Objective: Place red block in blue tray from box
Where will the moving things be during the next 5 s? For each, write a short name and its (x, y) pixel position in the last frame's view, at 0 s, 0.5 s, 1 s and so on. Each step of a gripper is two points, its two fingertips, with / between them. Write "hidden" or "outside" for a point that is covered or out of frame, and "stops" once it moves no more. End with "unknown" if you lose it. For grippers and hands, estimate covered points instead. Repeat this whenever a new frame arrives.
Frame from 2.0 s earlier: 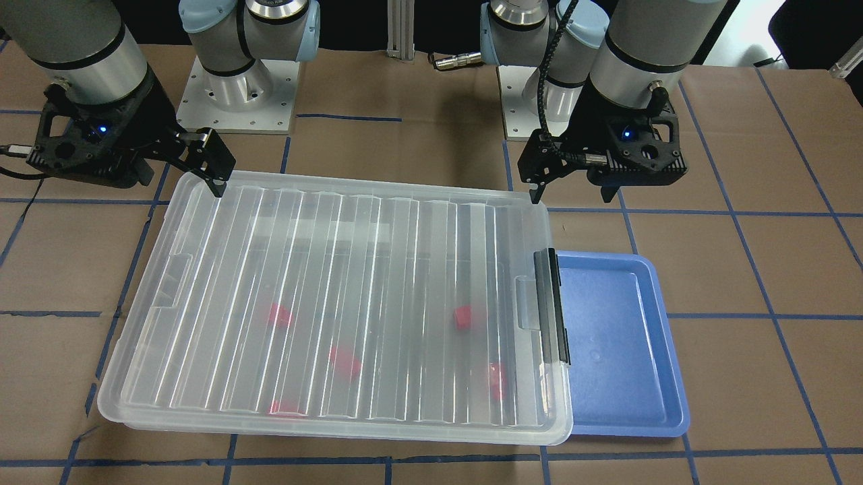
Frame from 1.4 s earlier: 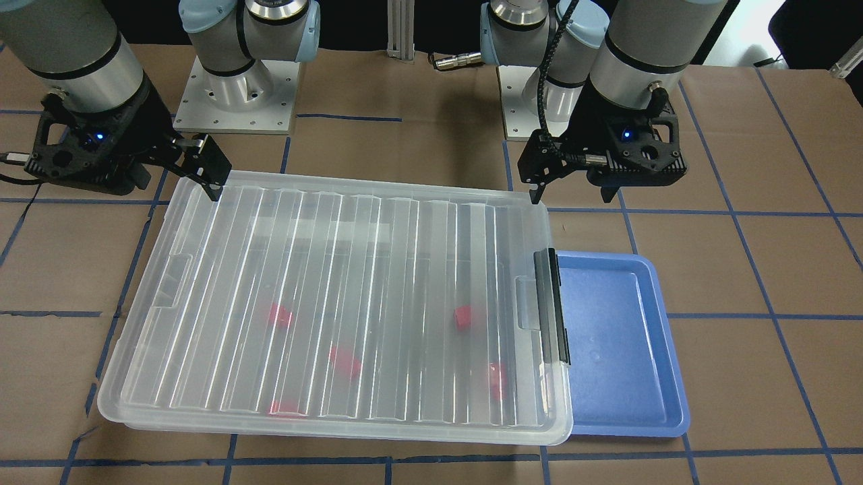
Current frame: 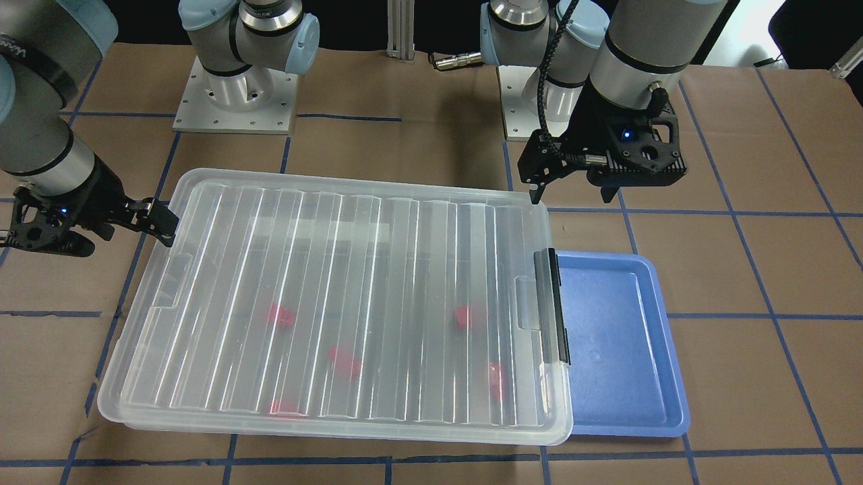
clear ribbed plastic lid: (343, 306) (314, 305) (285, 304) (254, 302) (221, 299) (188, 296) (173, 295) stops
robot's left gripper: (601, 198)/(536, 199) (601, 198)/(536, 199) (600, 204)/(534, 200) (595, 224)/(534, 196) (571, 261)/(537, 210) (530, 300)/(514, 245) (492, 322)/(482, 270) (480, 337)/(472, 288) (471, 338)/(463, 291) (466, 333)/(461, 299) (466, 326)/(463, 307)
robot's right gripper: (170, 242)/(113, 235) (169, 241)/(112, 238) (132, 241)/(72, 241) (76, 234)/(12, 234) (54, 228)/outside (21, 220)/outside (8, 214)/outside outside (50, 180)/outside (197, 174)/(127, 160) (217, 174)/(147, 165)

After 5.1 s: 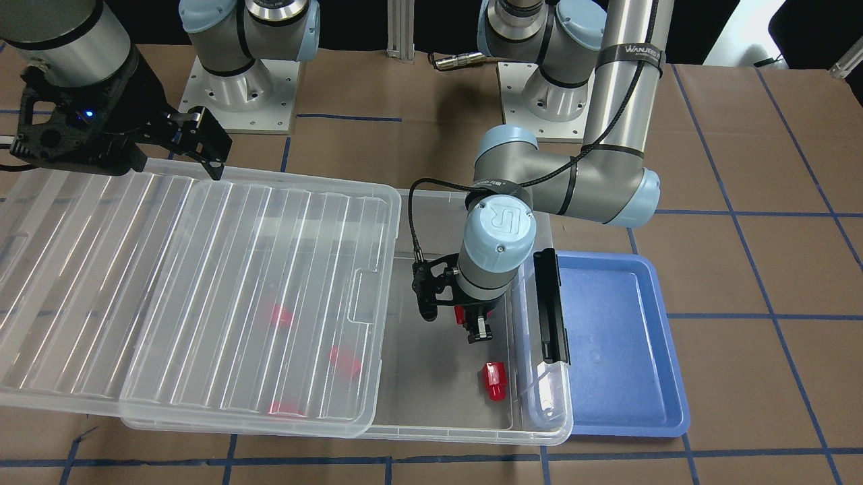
clear ribbed plastic lid: (173, 295) (173, 295) (173, 295) (173, 295) (173, 295) (173, 295) (175, 295) (190, 297) (212, 300) (237, 302) (264, 303)
red block: (468, 314) (519, 313) (571, 312) (622, 311) (618, 318) (609, 325) (603, 331) stops
robot's left gripper: (468, 323)/(464, 304) (502, 290)/(495, 269) (591, 293)/(582, 271) (619, 321)/(616, 300) (602, 343)/(601, 324) (597, 351)/(593, 320) (626, 324)/(615, 273) (633, 258)/(613, 204) (637, 220)/(588, 178) (619, 191)/(555, 181) (603, 169)/(539, 172)
robot's right gripper: (217, 174)/(147, 166) (216, 175)/(145, 166) (187, 180)/(116, 171) (40, 185)/outside outside outside outside (12, 225)/outside (32, 229)/outside (52, 232)/outside (82, 231)/(27, 228)

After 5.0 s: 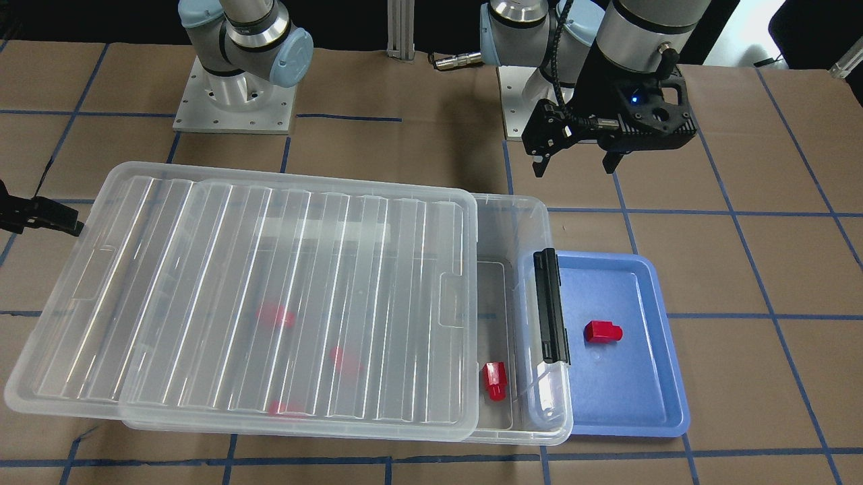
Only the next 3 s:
clear ribbed plastic lid: (262, 303) (290, 304) (307, 305) (316, 307) stops
robot's right gripper: (79, 231)/(24, 228) (107, 233)/(52, 233) (128, 238)/(73, 240) (116, 239)/(55, 242) (130, 221)/(57, 217) (201, 196)/(127, 190) (221, 183)/(152, 176)

